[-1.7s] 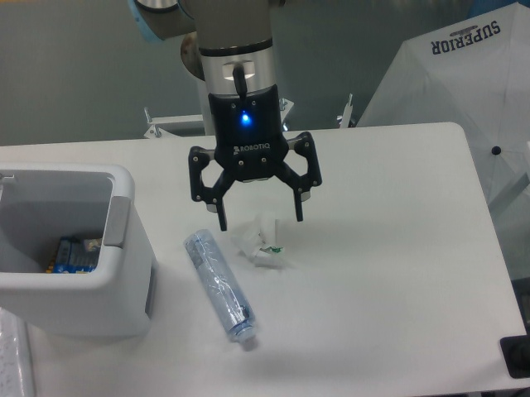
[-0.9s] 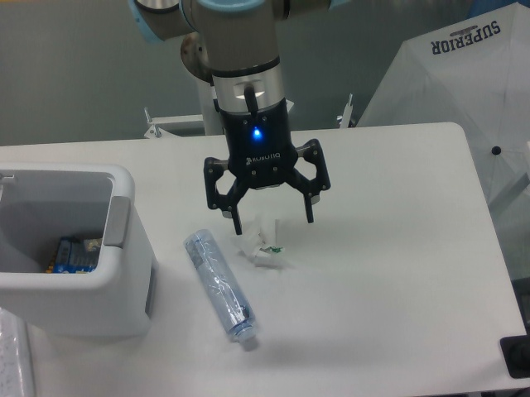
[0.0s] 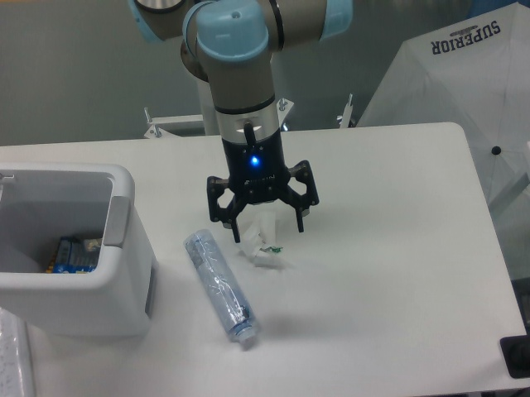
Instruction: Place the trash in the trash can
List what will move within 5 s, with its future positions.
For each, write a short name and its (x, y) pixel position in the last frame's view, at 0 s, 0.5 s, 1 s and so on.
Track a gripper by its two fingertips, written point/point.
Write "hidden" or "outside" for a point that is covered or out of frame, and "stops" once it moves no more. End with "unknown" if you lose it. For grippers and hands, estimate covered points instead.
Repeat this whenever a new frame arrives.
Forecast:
crumpled white plastic wrapper: (261, 243) (261, 243) (261, 243) (261, 243) (261, 243) (261, 243) (261, 243) (261, 243) (260, 242) (258, 233) (251, 223)
gripper: (299, 230)/(241, 240) (283, 225)/(231, 222) (262, 229)/(232, 204) (261, 238)/(235, 210) (265, 245)/(235, 219) (271, 245)/(242, 220) (268, 244)/(245, 226) (257, 240)/(250, 235) (255, 242)/(252, 240) (258, 218)/(255, 216) (259, 206)/(254, 204)

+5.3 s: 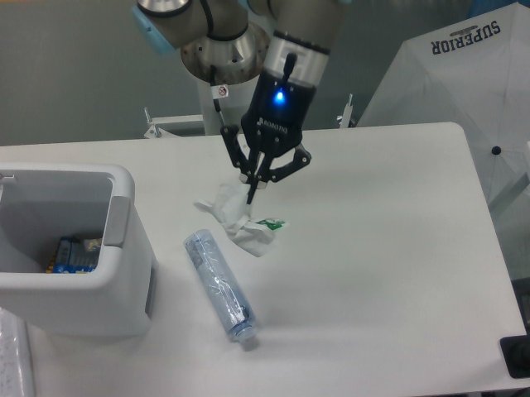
crumpled white plastic wrapper: (241, 221) (185, 194) (88, 185) (85, 228) (81, 251) stops
gripper: (249, 201)/(244, 199) (200, 174)/(194, 172) (104, 166)/(96, 161) (52, 193)/(37, 182) (69, 213)/(21, 178) (137, 252)/(73, 221) (242, 278)/(182, 276) (280, 304)/(230, 317) (282, 320)/(235, 334) (274, 331)/(229, 346) (273, 333)/(230, 348)

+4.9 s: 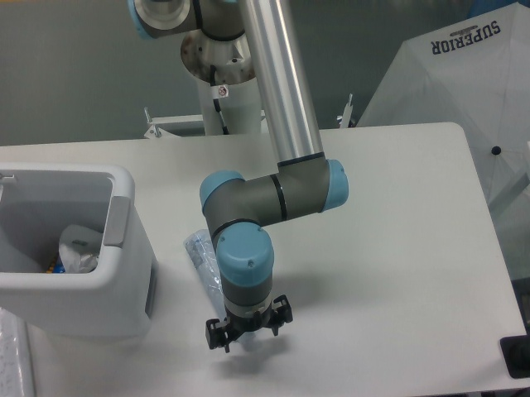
clear plastic bottle: (220, 286) (220, 286) (220, 288) (220, 289) (221, 289) (223, 290) (227, 294) (232, 316) (237, 320) (203, 292) (131, 246)
gripper: (273, 332)/(229, 348) (272, 333)/(231, 347) (269, 334)/(232, 348) (264, 336)/(235, 347) (259, 338)/(239, 345) (258, 338)/(240, 345) (261, 340)/(243, 347) (274, 361)/(253, 369) (290, 361)/(264, 368) (293, 325)/(261, 328) (190, 271)/(155, 264)

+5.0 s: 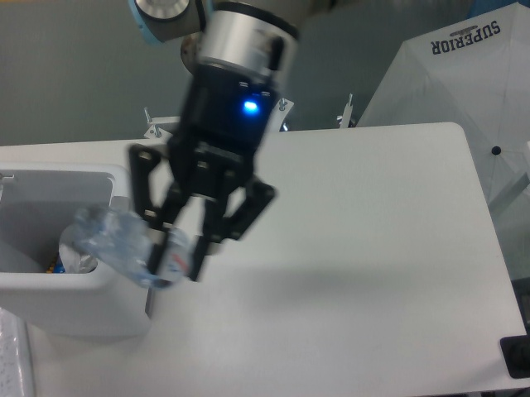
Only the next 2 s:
clear plastic bottle: (131, 246) (42, 229) (36, 229) (64, 246) (85, 259)
gripper: (190, 271)/(155, 264) (58, 277)/(21, 268) (24, 270)/outside (59, 263)/outside (143, 258)/(60, 223)

